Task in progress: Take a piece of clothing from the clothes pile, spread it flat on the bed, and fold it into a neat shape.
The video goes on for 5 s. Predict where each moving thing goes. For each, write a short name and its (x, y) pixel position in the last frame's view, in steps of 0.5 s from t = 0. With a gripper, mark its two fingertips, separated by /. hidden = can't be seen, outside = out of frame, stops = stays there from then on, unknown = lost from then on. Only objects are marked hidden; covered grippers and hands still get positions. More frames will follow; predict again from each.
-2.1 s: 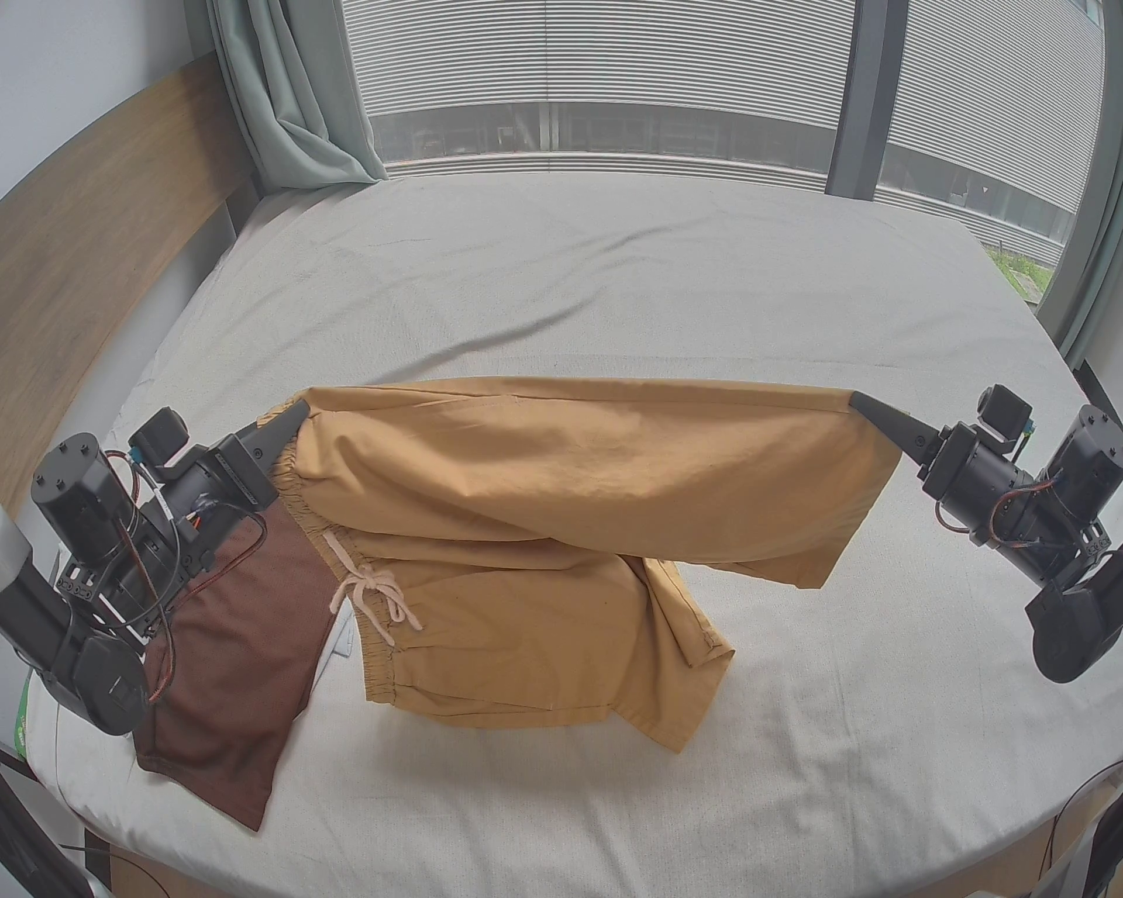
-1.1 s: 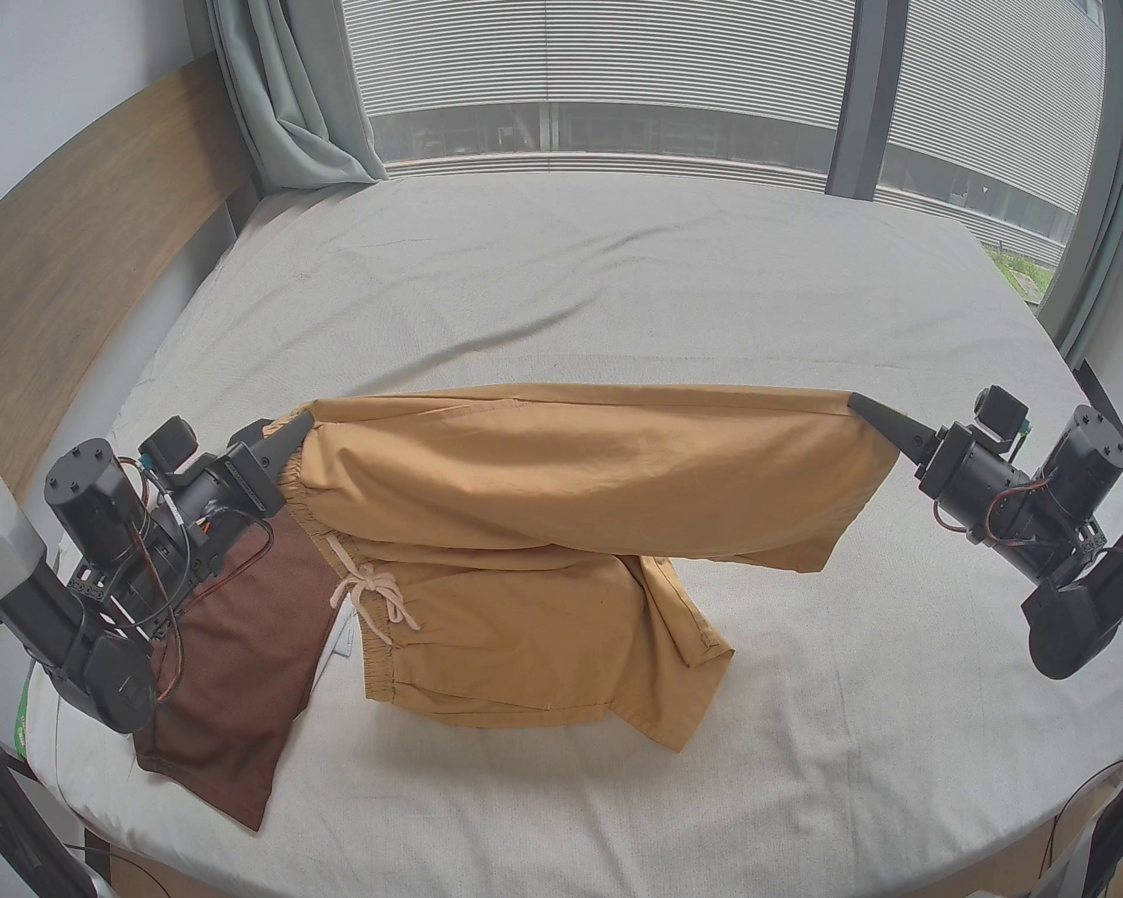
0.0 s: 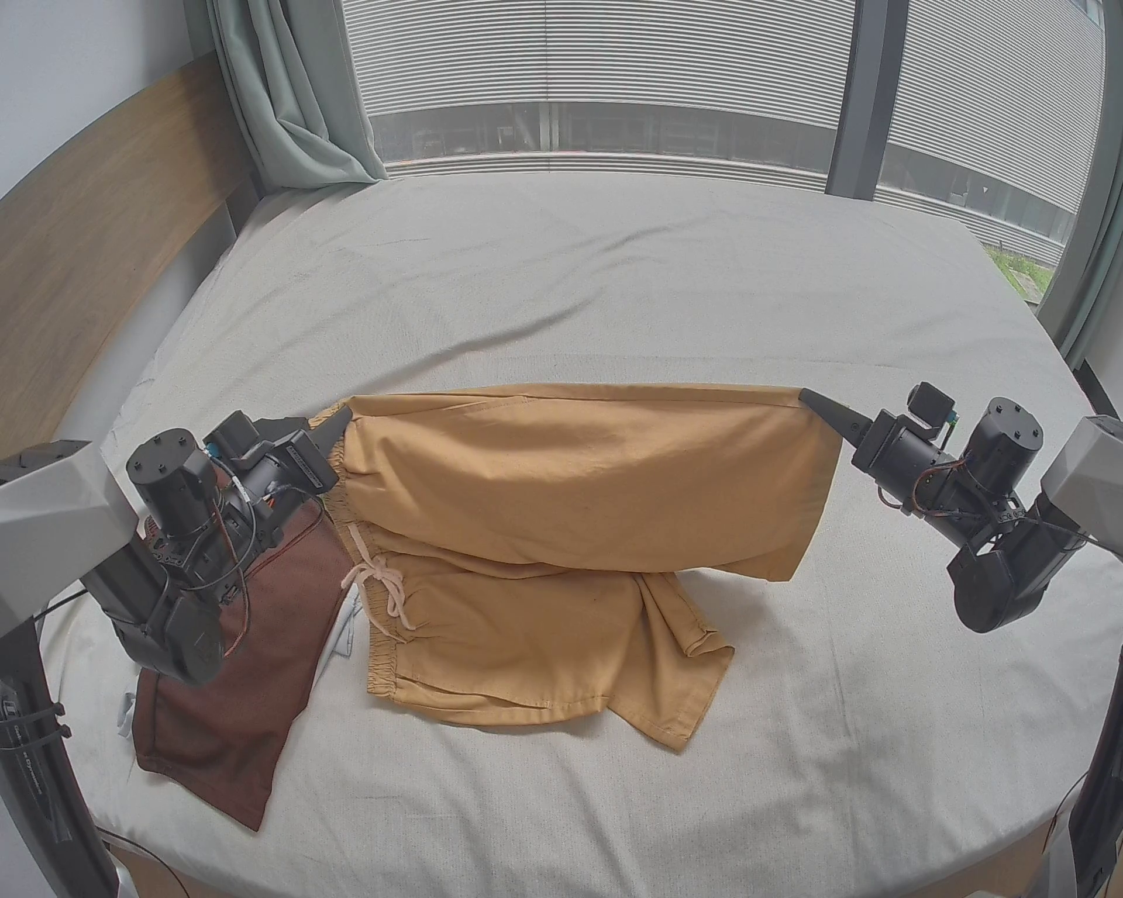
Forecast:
robot's left gripper: (344, 416)/(347, 415) (351, 402)/(354, 400) (358, 400)/(361, 398) (364, 397)/(367, 396) (364, 388)/(366, 387) (363, 394)/(365, 393) (349, 410)/(388, 380) (345, 430)/(386, 398) (336, 465)/(380, 433) (301, 473)/(344, 442) (278, 498)/(320, 496)
robot's right gripper: (805, 392)/(806, 392) (790, 379)/(792, 380) (777, 370)/(778, 371) (768, 369)/(769, 370) (758, 357)/(759, 358) (748, 353)/(749, 354) (743, 351)/(752, 355) (735, 374)/(761, 389) (740, 439)/(767, 453) (750, 451)/(777, 463) (753, 474)/(777, 484)

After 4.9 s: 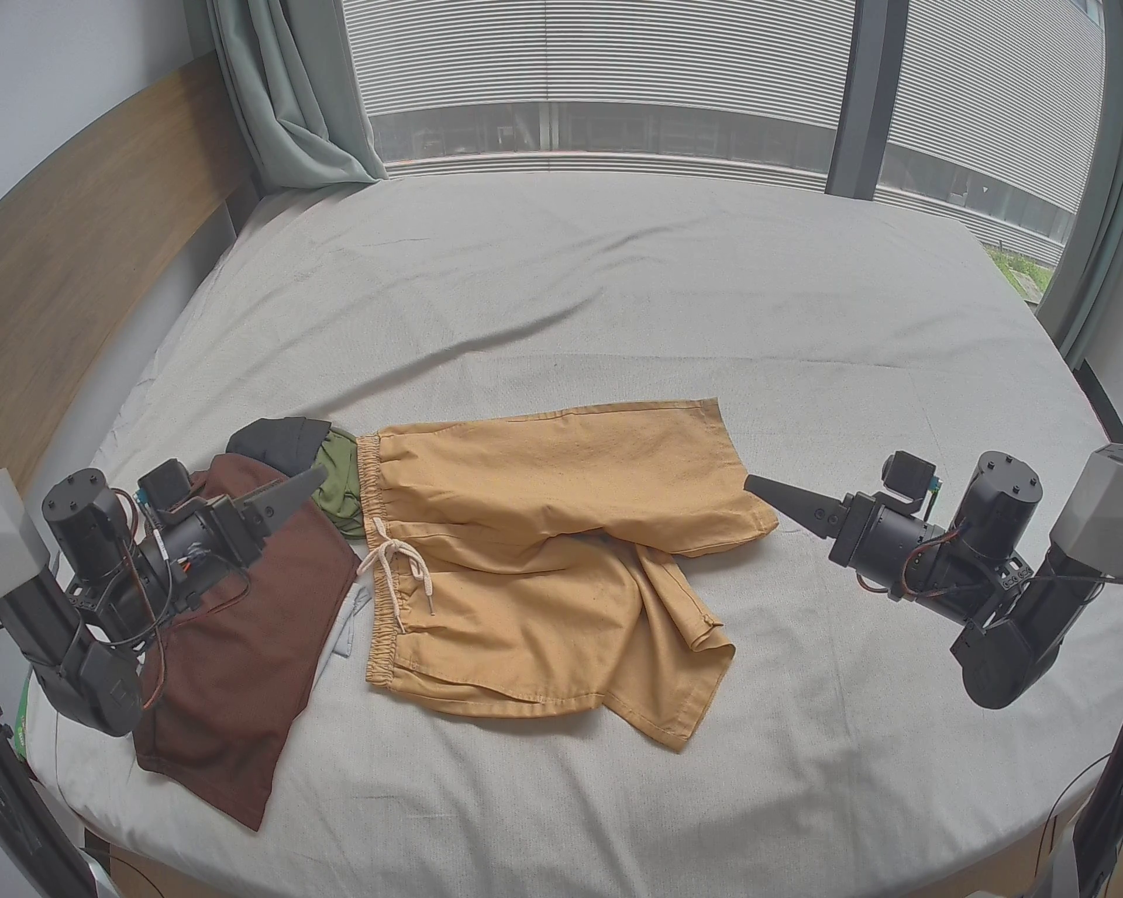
robot's left gripper: (284, 486)/(324, 475) (280, 519)/(323, 523) (294, 550)/(342, 565) (312, 572)/(361, 588) stops
robot's right gripper: (750, 478)/(775, 488) (751, 476)/(776, 486) (742, 498)/(769, 507) (726, 526)/(756, 536) (715, 552)/(748, 562) (698, 588)/(736, 599) (681, 612)/(720, 621) (697, 619)/(702, 620) (723, 599)/(725, 599) (758, 553)/(760, 553) (769, 548)/(771, 549)

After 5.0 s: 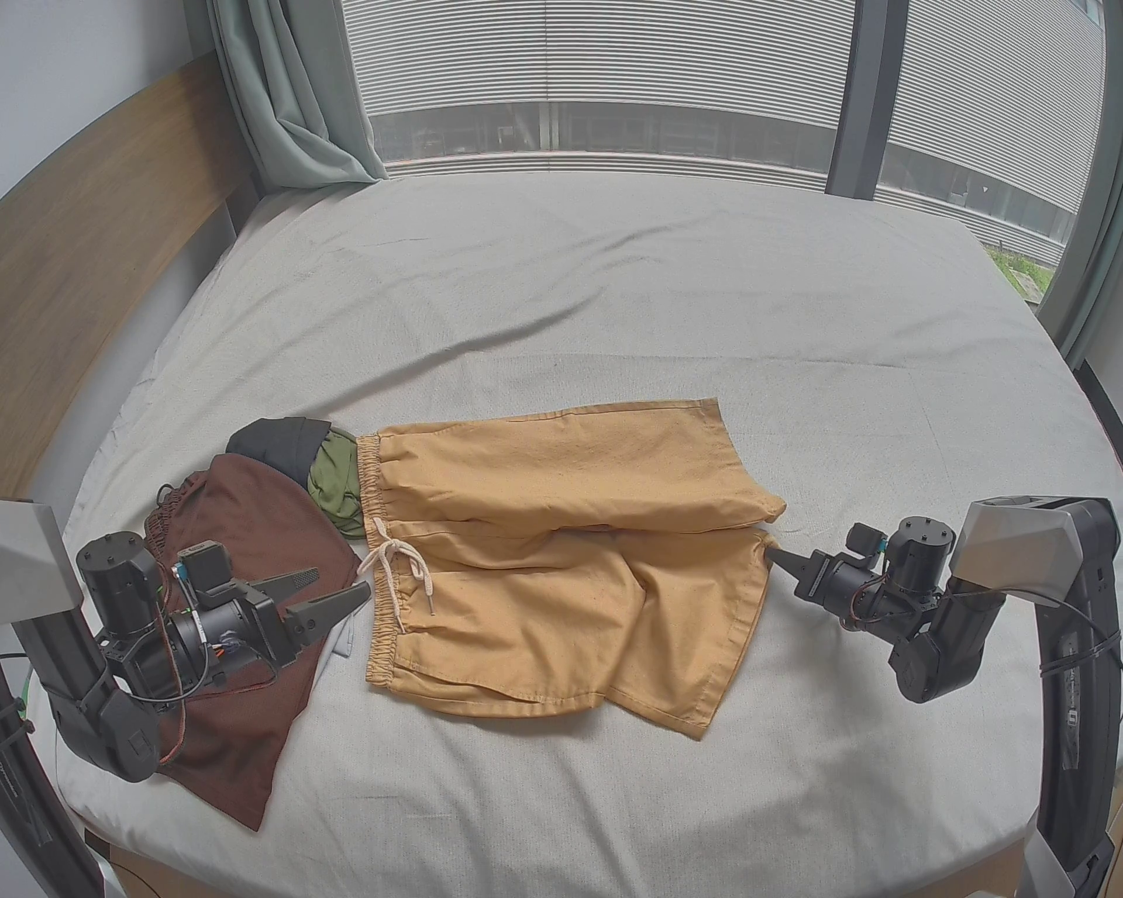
robot's left gripper: (318, 575)/(366, 591) (319, 577)/(367, 593) (319, 578)/(368, 594) (319, 579)/(367, 596) (318, 579)/(367, 595) (317, 578)/(366, 594) (317, 578)/(366, 594) (318, 579)/(366, 596) (319, 583)/(368, 599) (322, 596)/(371, 611) (325, 621)/(373, 632)
robot's right gripper: (769, 548)/(771, 549) (777, 532)/(779, 533) (758, 553)/(798, 556) (737, 607)/(780, 603) (719, 651)/(763, 644) (698, 703)/(743, 691) (674, 716)/(719, 708) (685, 711)/(708, 708) (703, 713)/(706, 713) (742, 711)/(745, 711) (749, 706)/(752, 706)

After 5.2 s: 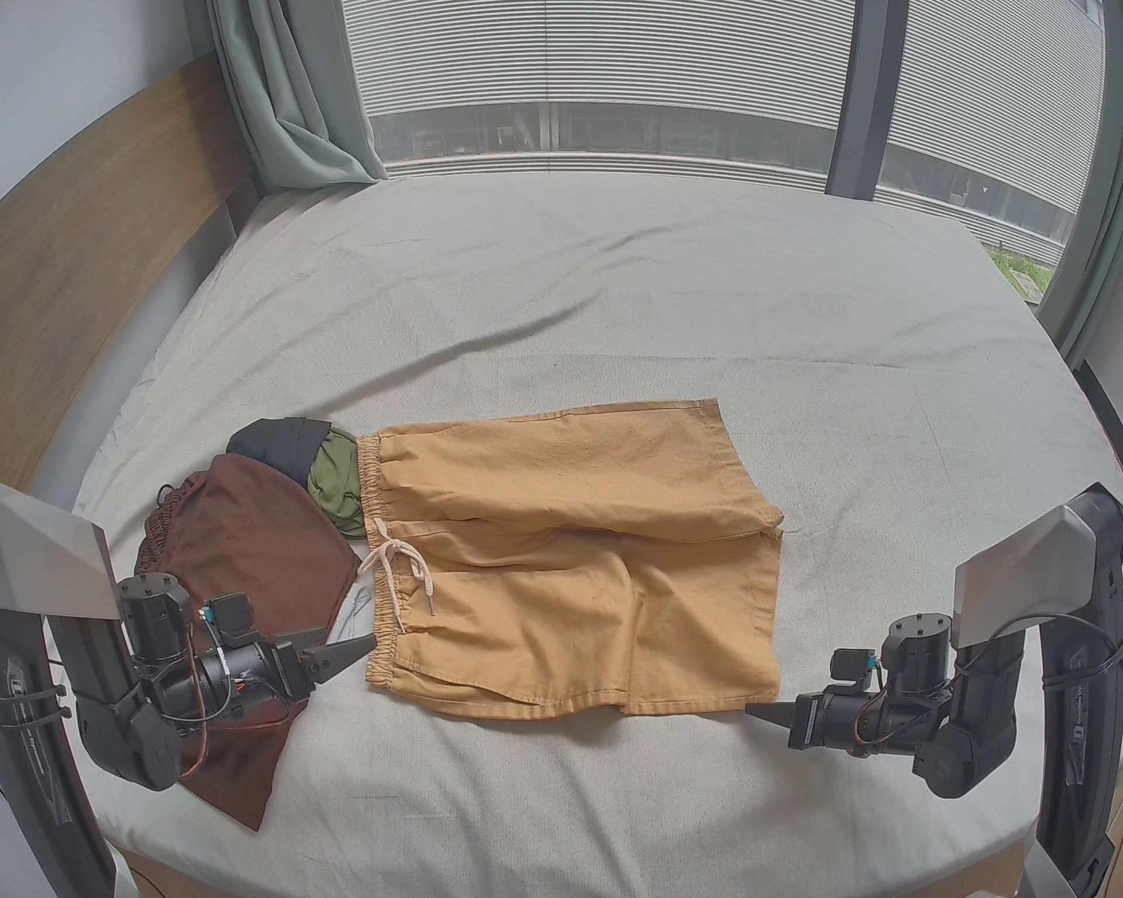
tan drawstring shorts: (574, 563) (574, 563) (574, 563) (574, 563) (574, 563) (574, 571) (576, 584) (574, 595) stops
robot's left gripper: (326, 633)/(373, 642) (338, 656)/(385, 661) (354, 670)/(400, 674) (372, 676)/(419, 671) (379, 676)/(427, 672) (385, 680)/(389, 680) (366, 697)/(369, 697) (357, 715)/(360, 716) (353, 716)/(368, 717) (339, 708)/(388, 712) (364, 714)/(369, 714)
robot's right gripper: (748, 705)/(751, 705) (747, 704)/(750, 704) (747, 705)/(749, 705) (747, 704)/(749, 704) (747, 703)/(750, 703) (753, 712)/(756, 712) (772, 734)/(774, 733) (778, 750)/(780, 749) (766, 749)/(789, 742) (751, 749)/(800, 734) (748, 741)/(796, 726)

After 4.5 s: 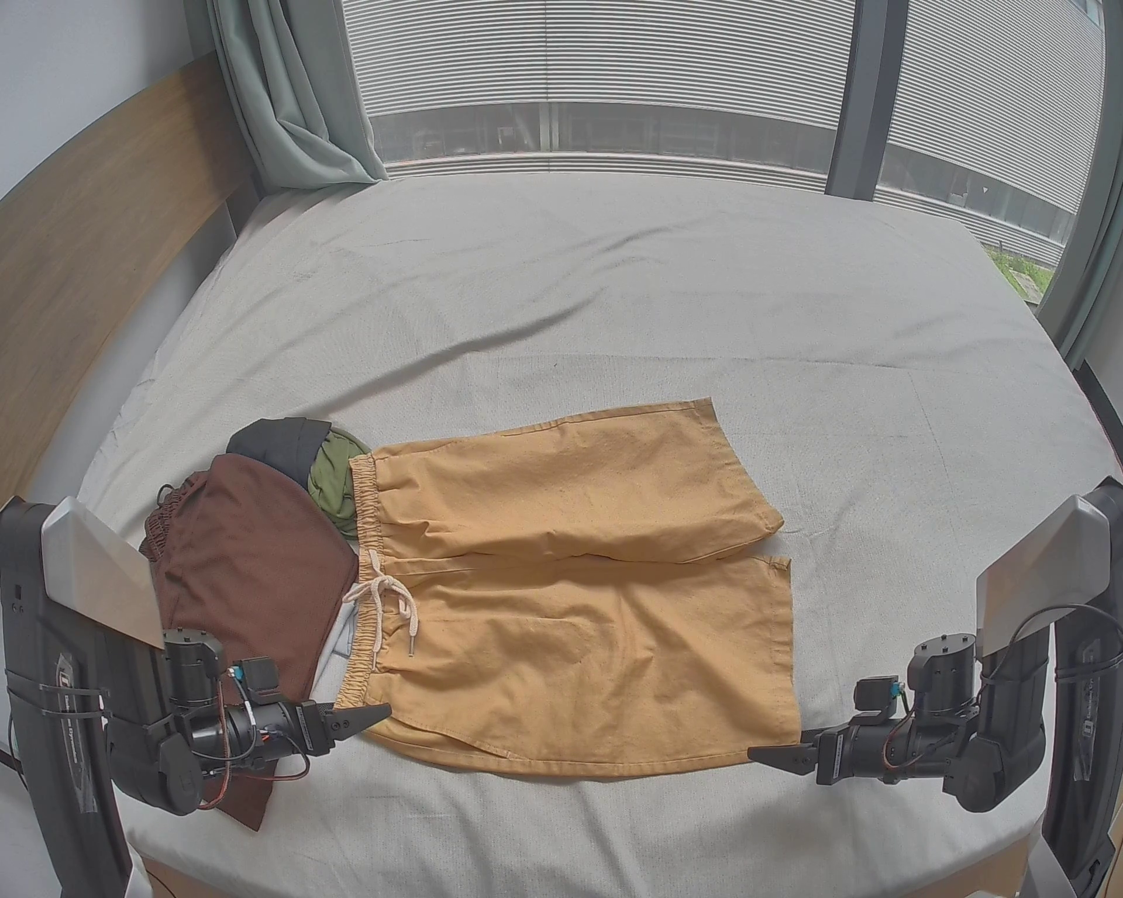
tan drawstring shorts: (574, 595) (574, 595) (574, 595) (574, 595) (574, 601) (571, 615) (567, 618) (567, 606) (567, 590) (567, 574) (567, 559)
robot's left gripper: (339, 708)/(388, 712) (364, 714)/(369, 714) (365, 713)/(369, 713) (366, 712)/(369, 712) (356, 728)/(360, 728) (344, 762)/(348, 763) (345, 761)/(349, 763) (346, 706)/(349, 706) (356, 656)/(359, 656) (355, 619)/(358, 619) (353, 610)/(356, 609)
robot's right gripper: (751, 749)/(800, 734) (748, 741)/(796, 726) (743, 746)/(790, 729) (768, 741)/(771, 740) (772, 754)/(775, 753) (782, 781)/(785, 780) (780, 775)/(783, 773) (776, 721)/(778, 720) (782, 660)/(784, 659) (794, 625)/(796, 623) (804, 594)/(806, 592)

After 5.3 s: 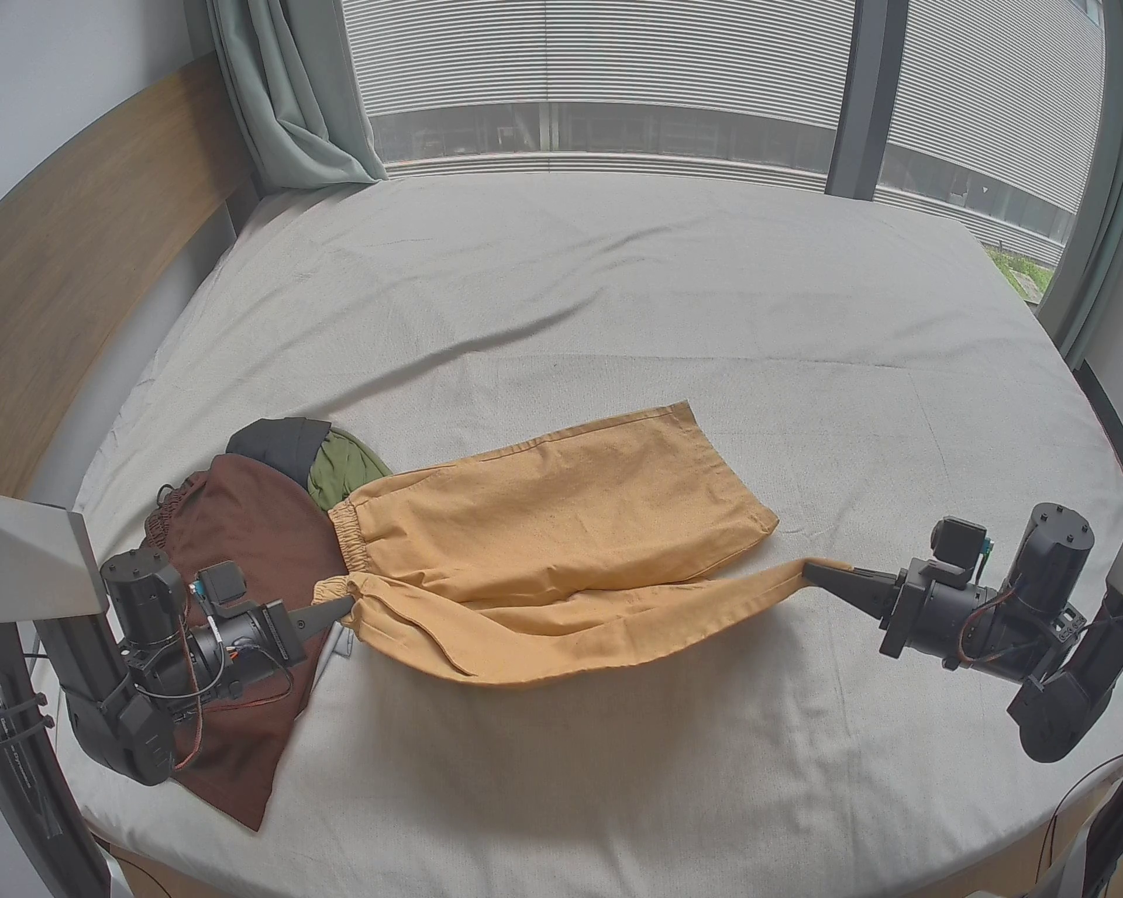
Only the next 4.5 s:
tan drawstring shorts: (567, 551) (567, 535) (567, 524) (567, 519) (565, 516) (563, 514) (560, 512) (554, 514) stops
robot's left gripper: (348, 605)/(351, 604) (334, 582)/(337, 581) (325, 567)/(328, 566) (319, 548)/(322, 546) (326, 532)/(329, 530) (336, 523)/(339, 520) (340, 523)/(343, 520) (339, 514)/(343, 511) (317, 512)/(344, 487) (296, 499)/(333, 461)
robot's right gripper: (807, 567)/(809, 565) (801, 516)/(803, 516) (789, 469)/(790, 469) (764, 411)/(766, 411) (752, 389)/(753, 390) (740, 378)/(742, 379) (729, 375)/(730, 376) (718, 386)/(720, 387) (700, 372)/(729, 384) (696, 396)/(728, 409)

